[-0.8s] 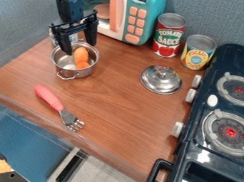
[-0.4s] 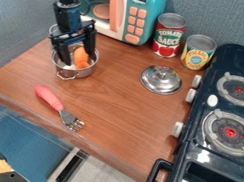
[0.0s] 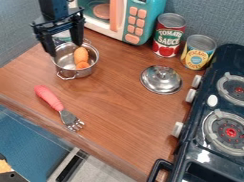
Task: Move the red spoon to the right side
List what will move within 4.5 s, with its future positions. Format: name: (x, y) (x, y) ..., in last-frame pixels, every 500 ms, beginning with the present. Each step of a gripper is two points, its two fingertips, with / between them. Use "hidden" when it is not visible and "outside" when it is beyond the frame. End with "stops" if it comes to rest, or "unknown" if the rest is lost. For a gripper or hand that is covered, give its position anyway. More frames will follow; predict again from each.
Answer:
red-handled fork: (59, 108) (59, 108) (59, 108) (61, 106) (68, 99) (76, 93) (112, 99) (150, 109) (155, 122) (153, 127)
black robot gripper: (53, 56)/(79, 46) (39, 94)/(68, 83) (39, 107)/(67, 97) (45, 106)/(62, 99) (53, 97)/(68, 92) (61, 88)/(77, 83) (101, 91)/(117, 91) (142, 100)/(158, 104) (148, 113)/(163, 119) (144, 112)/(162, 120)

